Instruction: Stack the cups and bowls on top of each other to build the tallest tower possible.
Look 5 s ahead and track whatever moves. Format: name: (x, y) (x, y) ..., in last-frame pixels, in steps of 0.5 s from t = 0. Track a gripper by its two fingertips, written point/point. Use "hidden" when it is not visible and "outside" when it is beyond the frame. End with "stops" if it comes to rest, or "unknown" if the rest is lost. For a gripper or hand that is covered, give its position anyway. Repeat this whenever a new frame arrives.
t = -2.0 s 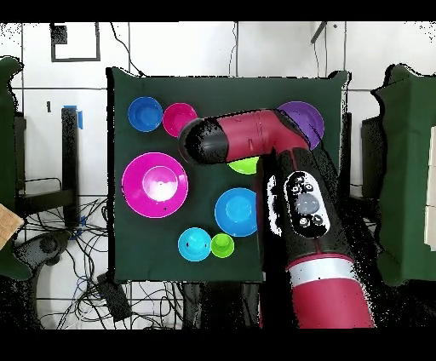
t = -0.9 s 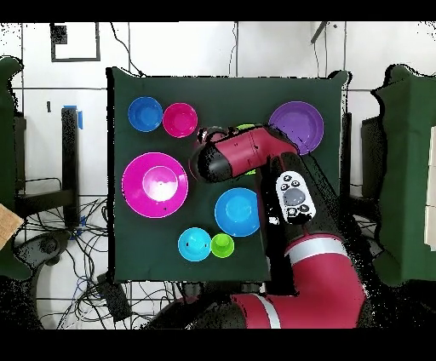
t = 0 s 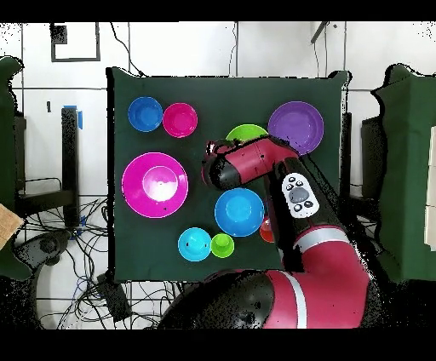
lime green bowl: (247, 149) (243, 143) (245, 136) (244, 128) (245, 123) (245, 115) (243, 112) (239, 107) (235, 103) (234, 101) (234, 111)
gripper: (221, 140)/(234, 140) (214, 142)/(226, 141) (221, 135)/(223, 135) (221, 131)/(221, 131) (224, 119)/(224, 119) (225, 103)/(225, 103) (222, 102)/(222, 102) (216, 98)/(216, 98) (211, 93)/(211, 93) (211, 91)/(211, 91) (213, 95)/(213, 95)

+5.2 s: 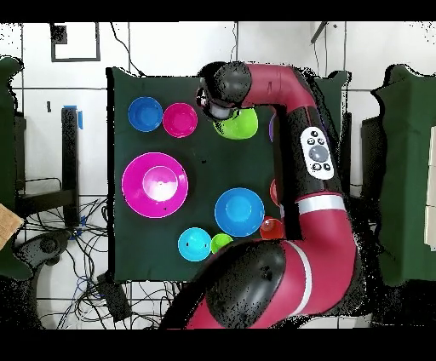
lime green bowl: (235, 117) (237, 124) (247, 126) (256, 131) (252, 140) (242, 143) (225, 140) (209, 137) hidden (196, 140) hidden
purple bowl: (297, 128) (297, 128) (297, 128) (294, 126) (293, 120) (299, 115) stops
gripper: (215, 106)/(215, 106) (210, 119)/(210, 119) (226, 104)/(226, 104) (241, 120)/(241, 120) (236, 127)/(236, 127) (222, 134)/(222, 134) (194, 133)/(194, 133) (182, 128)/(182, 128) (173, 131)/(173, 131) (172, 134)/(172, 134) (181, 138)/(181, 138)

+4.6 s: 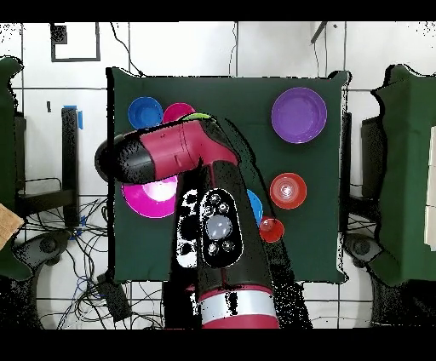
lime green bowl: (196, 140) hidden (200, 144) (189, 140) (193, 146) (199, 151) (203, 152) (203, 152) (203, 152) (203, 152) hidden
pink cup: (180, 120) (180, 120) (180, 120) (180, 120) (179, 112) (173, 94) (166, 83) (169, 87) (172, 85) stops
gripper: (173, 134)/(173, 134) (183, 139)/(183, 139) (175, 139)/(175, 139) (156, 133)/(156, 133) (160, 132)/(160, 132) (154, 132)/(169, 133) (154, 131)/(169, 133) (154, 130)/(169, 132) (160, 123)/(175, 125) (173, 117)/(186, 118) (184, 127)/(196, 128)

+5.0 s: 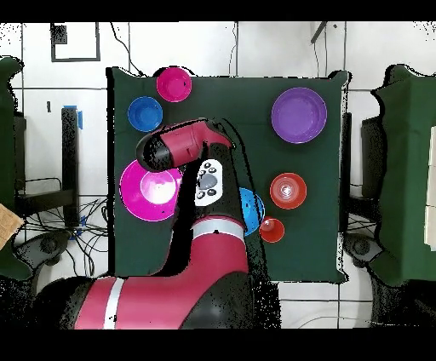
lime green bowl: hidden (206, 146) (213, 136) (230, 115) (245, 101) (248, 101) stops
gripper: (184, 127)/(196, 128) (195, 121)/(207, 123) (197, 116)/(208, 118) (198, 112)/(198, 112) (199, 117)/(199, 117) (196, 114)/(200, 115) (200, 111)/(213, 114) (217, 113)/(229, 118) (206, 116)/(218, 119) (197, 122)/(209, 125) (196, 117)/(210, 120)

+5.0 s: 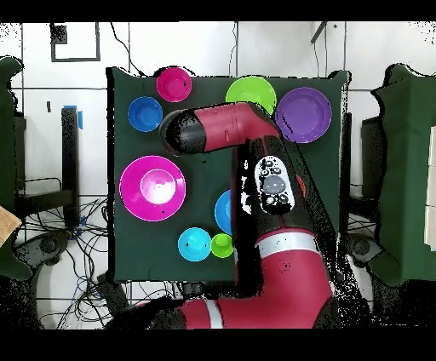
gripper: (196, 117)/(210, 120) (180, 106)/(195, 108) (165, 106)/(182, 108) (161, 111)/(178, 113) (165, 117)/(181, 119) (175, 124)/(191, 126) (177, 123)/(193, 125) (174, 108)/(190, 110) (175, 106)/(190, 109) (180, 107)/(195, 109) (185, 105)/(199, 106)

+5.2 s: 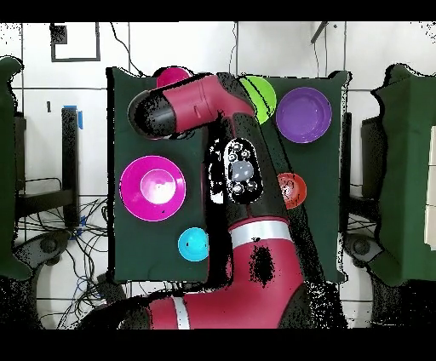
gripper: (185, 105)/(199, 106) (176, 126)/(191, 129) (152, 134)/(170, 137) (139, 121)/(156, 121) (137, 127)/(154, 126) (154, 139)/(170, 140) (172, 159)/(186, 162) (166, 178)/(180, 179) (163, 179)/(177, 179) (172, 173)/(186, 173) (174, 179)/(188, 179)

